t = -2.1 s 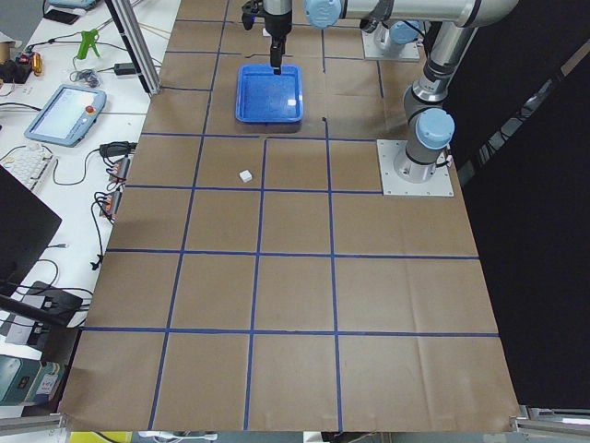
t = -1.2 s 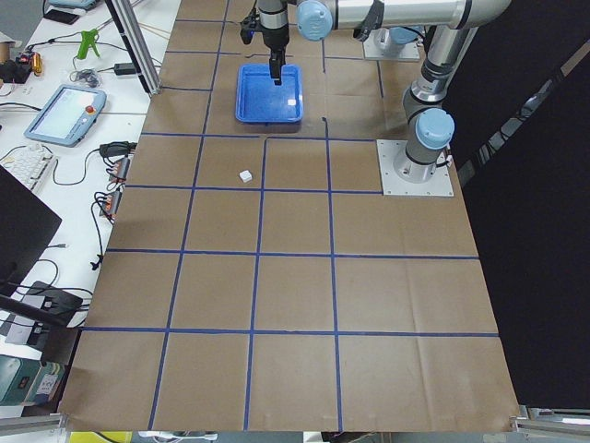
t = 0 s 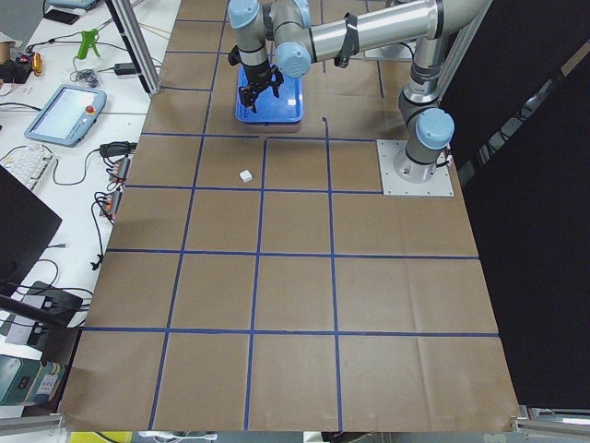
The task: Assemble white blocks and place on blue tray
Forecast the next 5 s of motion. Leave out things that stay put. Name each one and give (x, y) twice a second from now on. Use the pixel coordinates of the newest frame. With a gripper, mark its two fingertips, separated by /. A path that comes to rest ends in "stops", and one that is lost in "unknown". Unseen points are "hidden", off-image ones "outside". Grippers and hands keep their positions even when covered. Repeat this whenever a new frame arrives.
white block: (245, 175) (245, 175) (245, 175) (245, 175) (245, 175) (245, 175) (246, 168) (254, 133) (262, 101) (272, 92) (275, 92)
robot's left gripper: (258, 108)/(276, 93) (241, 138)/(265, 130) (231, 164)/(255, 158) (230, 173)/(253, 166) (232, 177)/(254, 170) (238, 179)/(252, 174) (240, 174)/(249, 171) (245, 137)/(254, 136) (261, 102)/(269, 102) (270, 94)/(278, 93) (270, 97)/(278, 96)
robot's right gripper: outside outside outside outside outside (270, 14)/(252, 12) (273, 24)/(255, 23) (275, 29)/(257, 29) (277, 32)/(259, 31) (277, 33)/(261, 33) (274, 35)/(264, 34)

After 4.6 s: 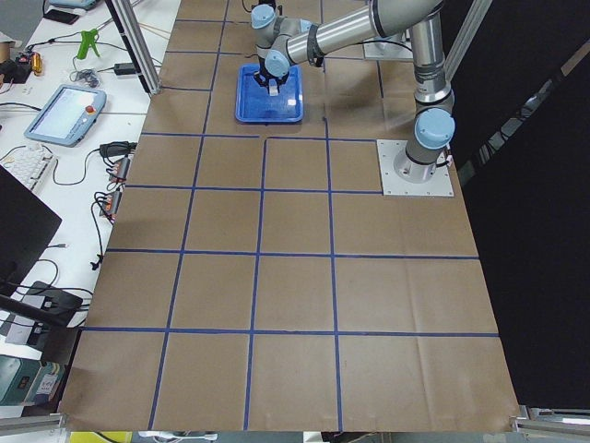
robot's left gripper: (270, 94)/(278, 93) (271, 98)/(279, 97) (273, 99)/(281, 98) (272, 98)/(284, 97) (268, 95)/(287, 93) (267, 93)/(287, 90) (268, 81)/(290, 77) (275, 72)/(297, 63) (285, 63)/(306, 51) (284, 64)/(301, 48) (285, 70)/(292, 50)
robot's right gripper: (276, 33)/(261, 33) (273, 35)/(264, 34) (271, 33)/(264, 33) (270, 24)/(263, 23) (271, 20)/(264, 20) (272, 27)/(264, 26) (274, 35)/(266, 35) (273, 40)/(266, 40) (271, 51)/(263, 51) (272, 68)/(264, 67) (275, 81)/(267, 80)

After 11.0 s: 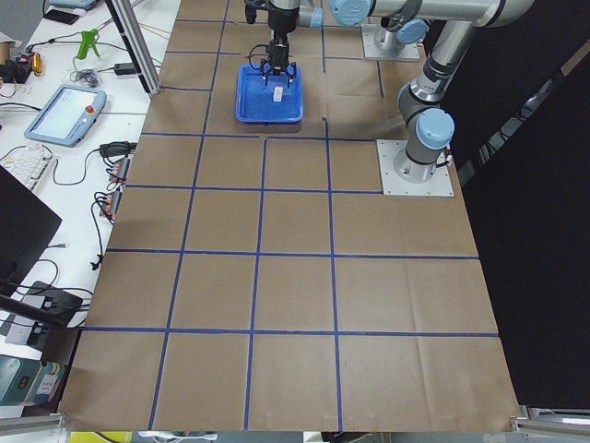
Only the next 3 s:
robot's right gripper: (288, 91)/(268, 89) (286, 79)/(266, 76) (287, 57)/(267, 55) (285, 33)/(270, 27) (284, 10)/outside outside outside

